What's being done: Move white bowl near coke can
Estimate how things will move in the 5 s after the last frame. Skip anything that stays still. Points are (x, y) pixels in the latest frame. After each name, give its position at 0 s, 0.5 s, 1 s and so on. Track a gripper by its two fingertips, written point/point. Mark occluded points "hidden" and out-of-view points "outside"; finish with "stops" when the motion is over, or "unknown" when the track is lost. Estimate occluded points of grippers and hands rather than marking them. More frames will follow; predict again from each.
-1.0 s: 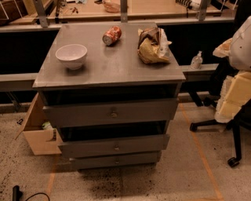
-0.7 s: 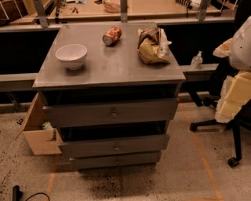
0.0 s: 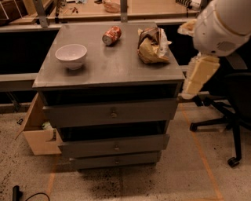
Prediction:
robot gripper: (179, 31)/(186, 97) (156, 26)/(166, 87) (134, 21)/(147, 78) (119, 18)/(133, 72) (117, 20)/(132, 71) (96, 20)/(119, 66) (79, 23)/(109, 63) (64, 26)/(101, 61) (60, 30)/(99, 62) (66, 42)/(93, 64) (75, 53)/(84, 64)

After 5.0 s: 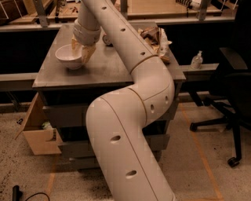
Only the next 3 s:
white bowl: (71, 57) (79, 47) (98, 29) (110, 33) (118, 36) (119, 39) (118, 43)
robot gripper: (75, 53)/(84, 64) (85, 47)/(88, 52) (103, 34)/(105, 38) (112, 36)/(114, 40) (119, 40)/(120, 44) (120, 43)/(122, 47) (120, 47)/(122, 52)

